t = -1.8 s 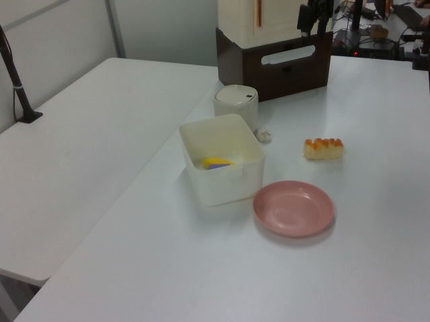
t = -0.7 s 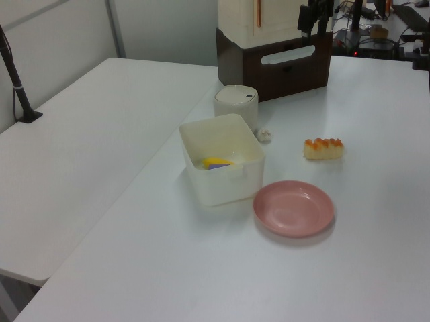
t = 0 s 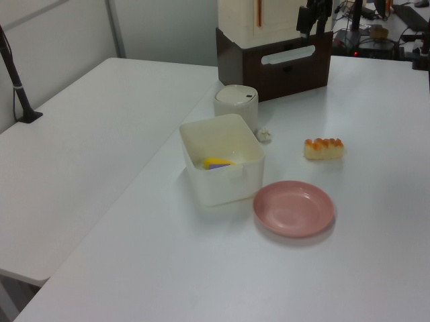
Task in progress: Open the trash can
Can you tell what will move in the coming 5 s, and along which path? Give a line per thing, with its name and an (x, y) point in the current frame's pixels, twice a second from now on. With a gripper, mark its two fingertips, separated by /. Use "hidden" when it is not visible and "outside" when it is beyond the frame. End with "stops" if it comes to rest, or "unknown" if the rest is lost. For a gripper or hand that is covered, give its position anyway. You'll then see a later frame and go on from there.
gripper: (319, 36)/(304, 45) (318, 38)/(305, 49) (319, 40)/(305, 50) (319, 40)/(305, 50) (317, 42)/(305, 51) (291, 67)/(291, 67) (267, 71)/(267, 71) (256, 79)/(256, 79) (252, 86)/(252, 86) (252, 90)/(252, 90) (251, 91)/(251, 91)

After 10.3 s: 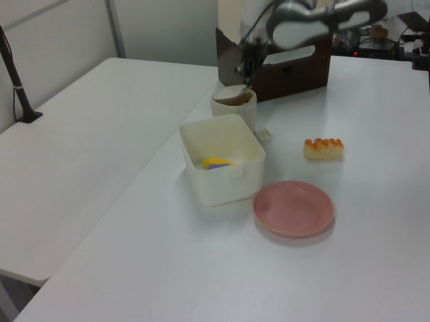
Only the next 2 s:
gripper: (248, 83)/(248, 83) (277, 39)/(277, 39) (297, 36)/(293, 38) (313, 28)/(300, 37) (321, 28)/(308, 37)

